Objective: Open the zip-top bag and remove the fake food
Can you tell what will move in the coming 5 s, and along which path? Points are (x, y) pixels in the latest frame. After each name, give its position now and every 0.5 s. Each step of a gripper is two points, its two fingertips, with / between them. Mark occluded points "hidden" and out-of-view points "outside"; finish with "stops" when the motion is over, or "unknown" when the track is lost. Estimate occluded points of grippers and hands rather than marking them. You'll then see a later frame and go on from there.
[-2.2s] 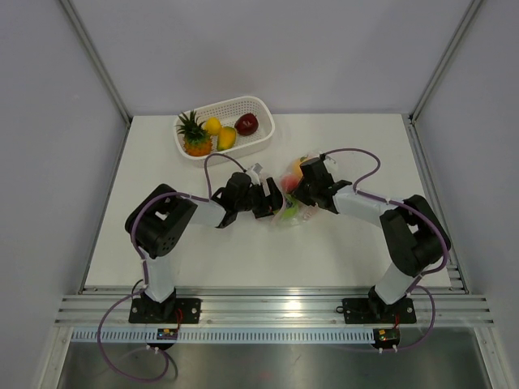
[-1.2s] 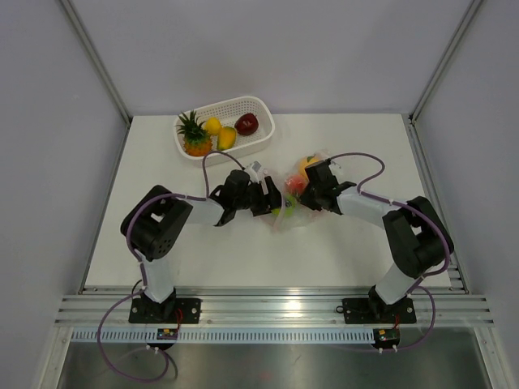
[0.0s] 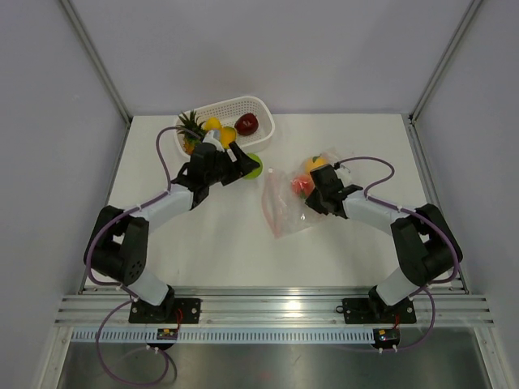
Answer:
clear zip-top bag: (300, 194) (300, 194) (300, 194) (300, 194) (300, 194) (300, 194) (300, 194) (300, 195) (300, 196) (298, 200) (295, 204)
green apple: (251, 165) (247, 133) (251, 131) (255, 128) stops
pink-red peach: (302, 186) (302, 186) (302, 186) (302, 186) (302, 186) (302, 186) (302, 186) (301, 186) (298, 187) (295, 192) (292, 197)
round orange fruit: (316, 167) (316, 167) (316, 167) (316, 167) (316, 167) (316, 167) (316, 167) (315, 168) (311, 170) (307, 174) (304, 177)
white and green cauliflower: hidden hidden hidden hidden (328, 196) (328, 196) (328, 196) (327, 197) (326, 197) (322, 201) (318, 205)
dark red apple: (247, 124) (247, 123) (245, 120) (242, 117) stops
robot's left gripper: (242, 172)/(257, 164) (237, 140)/(252, 130) (225, 134)/(240, 122) (220, 136)/(239, 123) (235, 176)/(254, 165) (247, 198)/(263, 192) (255, 203)/(263, 200) (260, 206)/(268, 204) (264, 209)/(271, 206) (266, 207)/(273, 205) (266, 207)/(276, 203)
robot's right gripper: (308, 203)/(310, 204) (306, 203)/(307, 204) (305, 200)/(307, 201) (306, 200)/(308, 201) (310, 189)/(316, 192) (322, 183)/(333, 186) (333, 177)/(348, 183) (332, 172)/(352, 180) (335, 177)/(335, 177) (324, 173)/(324, 173) (323, 185)/(323, 185)

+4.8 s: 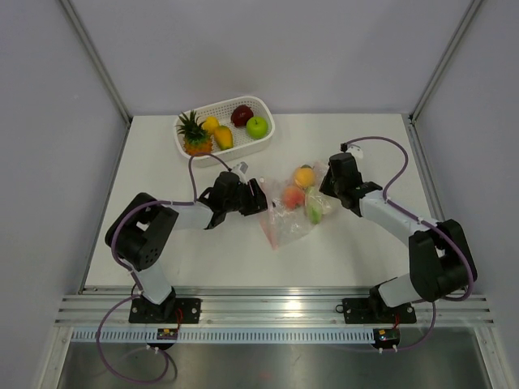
clear zip-top bag: (295, 204) (293, 204) (291, 203) (288, 204) (283, 205) (282, 204) (281, 203) (287, 199) (292, 196) stops
pink-red peach: (293, 197) (289, 198) (287, 199) (284, 199) (280, 198) (278, 198) (277, 198) (269, 194) (257, 188) (242, 174) (235, 155)
round orange fruit: (304, 177) (303, 178) (302, 179) (301, 179) (296, 180) (293, 180) (290, 180) (306, 179) (317, 179) stops
white and green cauliflower: (319, 204) (317, 206) (316, 207) (311, 209) (301, 211) (299, 210) (297, 210) (310, 209) (316, 209) stops
robot's left gripper: (266, 207)/(274, 204) (266, 205)/(279, 201) (266, 205)/(280, 200) (266, 206)/(280, 201) (265, 204)/(280, 200) (264, 205)/(278, 200) (263, 204)/(277, 200) (261, 200)/(274, 196) (247, 195)/(259, 189) (232, 186)/(243, 178) (223, 142)/(236, 132)
robot's right gripper: (324, 185)/(324, 185) (317, 188)/(317, 188) (312, 182)/(325, 185) (305, 189)/(311, 190) (287, 190)/(293, 191) (279, 189)/(284, 189) (280, 189)/(284, 189) (310, 187)/(311, 187) (321, 188)/(322, 188) stops

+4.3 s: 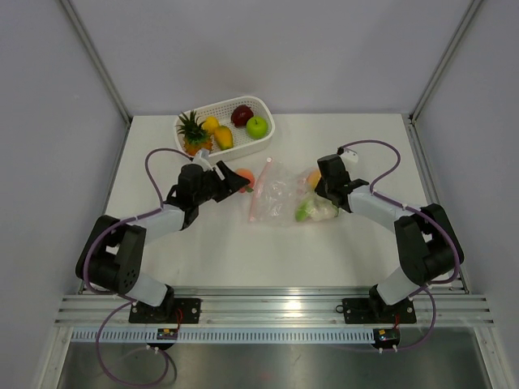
clear zip-top bag: (293, 194) (292, 197) (292, 199) (292, 200) (291, 202) (291, 203) (290, 204) (290, 205) stops
pink-red peach: (244, 180) (237, 161) (231, 143) (230, 135) (231, 136) (232, 136) (233, 136) stops
round orange fruit: (318, 179) (317, 179) (315, 180) (314, 180) (313, 181) (311, 181) (309, 182) (308, 182) (306, 183) stops
robot's left gripper: (236, 188)/(248, 181) (227, 156)/(239, 147) (218, 133)/(231, 123) (216, 141)/(232, 128) (222, 160)/(236, 146) (233, 194)/(247, 184) (244, 198)/(253, 191) (245, 198)/(246, 197) (243, 204)/(243, 204) (257, 214)/(257, 214) (268, 216)/(268, 216)
robot's right gripper: (321, 188)/(322, 188) (320, 188)/(320, 189) (318, 189)/(319, 189) (317, 189)/(318, 189) (313, 188)/(316, 189) (304, 180)/(321, 185) (308, 179)/(325, 185) (309, 185)/(326, 190) (312, 188)/(323, 191) (314, 188)/(314, 188) (301, 188)/(301, 188)

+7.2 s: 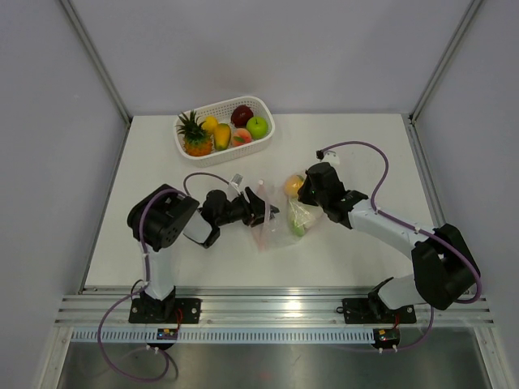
clear zip-top bag: (285, 214) (285, 215) (283, 215) (283, 215) (283, 213) (279, 207) stops
robot's left gripper: (274, 215)/(279, 209) (260, 216)/(267, 210) (241, 212)/(250, 203) (255, 212)/(267, 205) (267, 208)/(267, 208) (251, 196)/(251, 196) (243, 196)/(244, 191) (231, 196)/(233, 189) (222, 200)/(222, 200) (233, 211)/(233, 211) (253, 217)/(253, 217)
robot's right gripper: (299, 191)/(299, 191) (300, 192)/(300, 192) (299, 192)/(299, 192) (299, 192)/(299, 192) (302, 191)/(302, 191) (313, 191)/(313, 191) stops

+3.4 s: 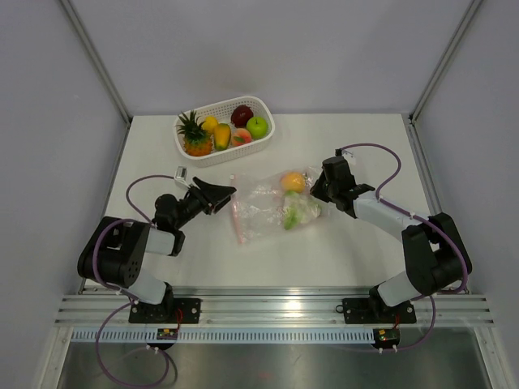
robot's left gripper: (233, 194)/(235, 188) (222, 199)/(222, 199) (231, 209)/(231, 209) (252, 216)/(252, 216) (258, 219)/(258, 219) (265, 215)/(265, 215) (276, 214)/(276, 214) (282, 220)/(282, 220) (280, 221)/(285, 216) (282, 214)/(288, 210) (283, 213)/(289, 209)
robot's right gripper: (313, 190)/(313, 190) (312, 190)/(312, 190) (313, 189)/(313, 189) (313, 189)/(313, 189) (312, 190)/(312, 190) (311, 190)/(311, 190) (311, 190)/(311, 190) (310, 191)/(310, 191) (310, 191)/(310, 191) (305, 194)/(305, 194) (299, 193)/(299, 193)

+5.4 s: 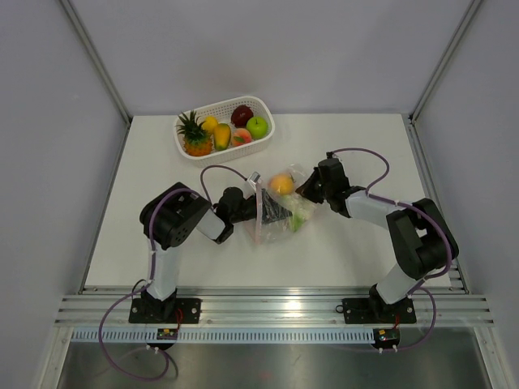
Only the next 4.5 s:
clear zip-top bag: (281, 205) (283, 204) (287, 201) (295, 196) (309, 197) (317, 198) stops
round orange fruit: (281, 185) (288, 183) (296, 182) (305, 182) (323, 182) (335, 184) stops
white and green cauliflower: (297, 210) (299, 209) (297, 207) (288, 204) (289, 205) (294, 204) stops
robot's left gripper: (289, 214)/(291, 213) (289, 213)/(291, 212) (286, 211)/(288, 210) (278, 207)/(279, 206) (273, 204)/(274, 203) (270, 201)/(271, 199) (269, 204)/(272, 200) (269, 202)/(272, 196) (269, 201)/(272, 195) (275, 205)/(280, 199)
robot's right gripper: (297, 191)/(297, 191) (303, 191)/(303, 191) (318, 188)/(318, 188) (331, 187)/(331, 187) (347, 187)/(347, 187) (361, 191)/(361, 191) (358, 192)/(358, 192) stops

